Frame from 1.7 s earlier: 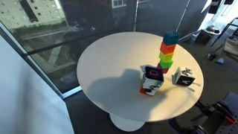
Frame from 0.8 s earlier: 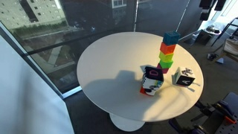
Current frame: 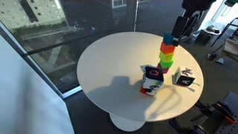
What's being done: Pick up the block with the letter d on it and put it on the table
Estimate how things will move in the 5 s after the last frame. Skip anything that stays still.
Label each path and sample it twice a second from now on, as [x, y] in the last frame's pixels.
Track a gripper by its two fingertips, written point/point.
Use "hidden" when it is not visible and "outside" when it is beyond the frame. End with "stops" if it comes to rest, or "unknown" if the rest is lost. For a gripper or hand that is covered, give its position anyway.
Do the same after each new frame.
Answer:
gripper: [188, 35]/[176, 44] [178, 48]/[168, 57] [178, 49]/[168, 58] [174, 50]/[166, 60] [169, 55]/[166, 66] [167, 59]/[167, 71] [165, 61]/[165, 75] [163, 63]/[164, 77] [161, 65]/[162, 79] [159, 66]/[159, 80] [158, 69]/[158, 82]

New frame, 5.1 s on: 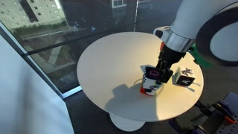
soft block with letter D: [153, 79] [152, 78] [151, 74] [148, 70] [144, 69] [140, 69] [133, 69] [130, 69] stops
gripper: [158, 69]/[158, 83] [157, 72]/[156, 80] [156, 71]/[155, 73] [153, 67]/[152, 69] [148, 65]/[146, 67] [147, 62]/[142, 67] [149, 59]/[141, 68] [154, 61]/[146, 70] [167, 61]/[158, 70] [180, 56]/[170, 66] [191, 49]/[180, 59]

